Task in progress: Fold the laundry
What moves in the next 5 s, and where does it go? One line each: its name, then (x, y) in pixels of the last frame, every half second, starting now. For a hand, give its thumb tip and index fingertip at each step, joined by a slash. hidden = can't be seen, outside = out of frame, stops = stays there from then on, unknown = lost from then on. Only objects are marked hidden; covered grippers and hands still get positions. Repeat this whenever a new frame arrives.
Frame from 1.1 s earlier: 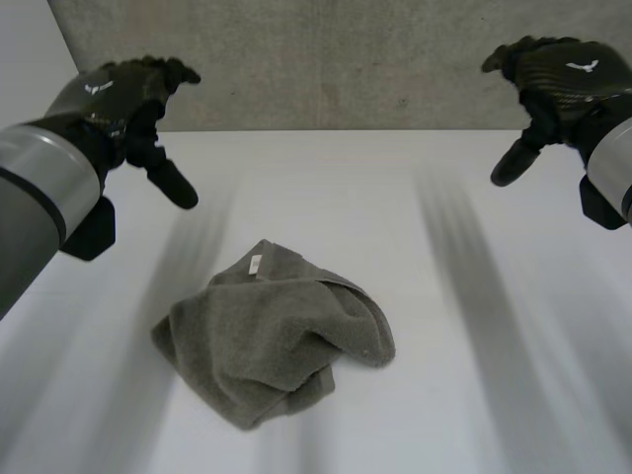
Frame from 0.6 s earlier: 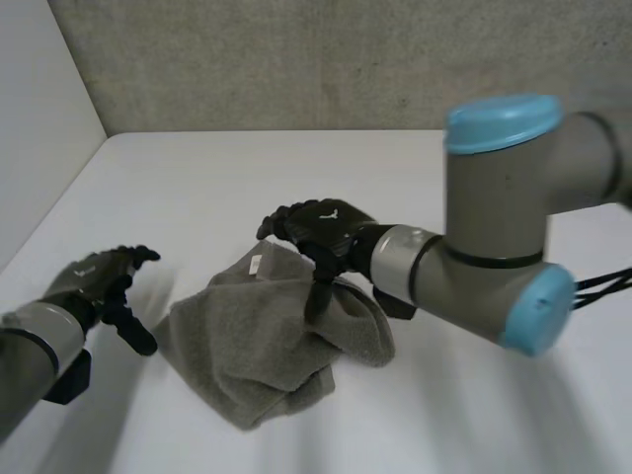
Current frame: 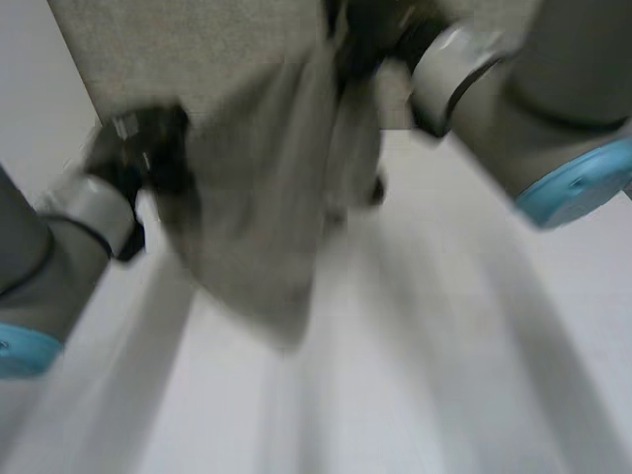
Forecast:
grey towel: (271, 190) (385, 290) (383, 308) (376, 310) (336, 260) (282, 188) (346, 284) (348, 294) stops
left robot hand: (188, 196)/(188, 143) (240, 286)/(253, 257) (219, 301)/(236, 268) (208, 302)/(224, 270) (195, 238)/(209, 206) (176, 150)/(186, 120) (204, 312)/(218, 288) (197, 321)/(212, 295) (196, 327)/(212, 301) stops
right robot hand: (341, 84)/(331, 44) (380, 328)/(365, 308) (420, 284)/(367, 207) (371, 245)/(336, 202) (390, 203)/(376, 176) (459, 171)/(448, 129) (485, 317)/(458, 275) (476, 313)/(440, 232) (464, 356)/(431, 304) (470, 344)/(451, 316) (471, 366)/(441, 317)

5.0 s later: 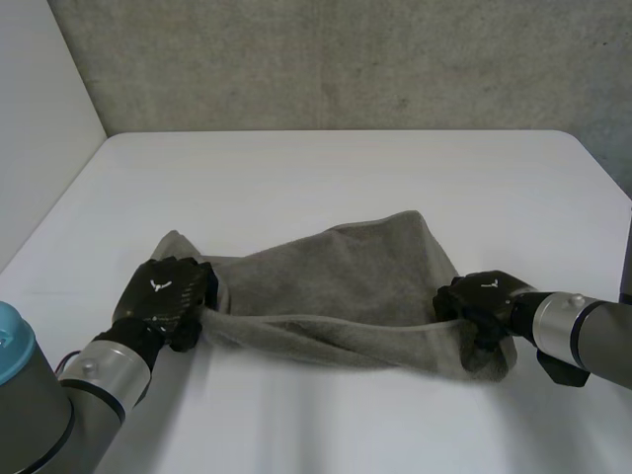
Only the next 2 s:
left robot hand: (196, 328)/(212, 302) (199, 345)/(219, 277) (186, 354)/(207, 284) (177, 351)/(195, 302) (178, 349)/(195, 305)
right robot hand: (471, 366)/(441, 317) (515, 302)/(492, 274) (538, 284)/(517, 256) (534, 289)/(513, 261) (533, 291)/(512, 264)

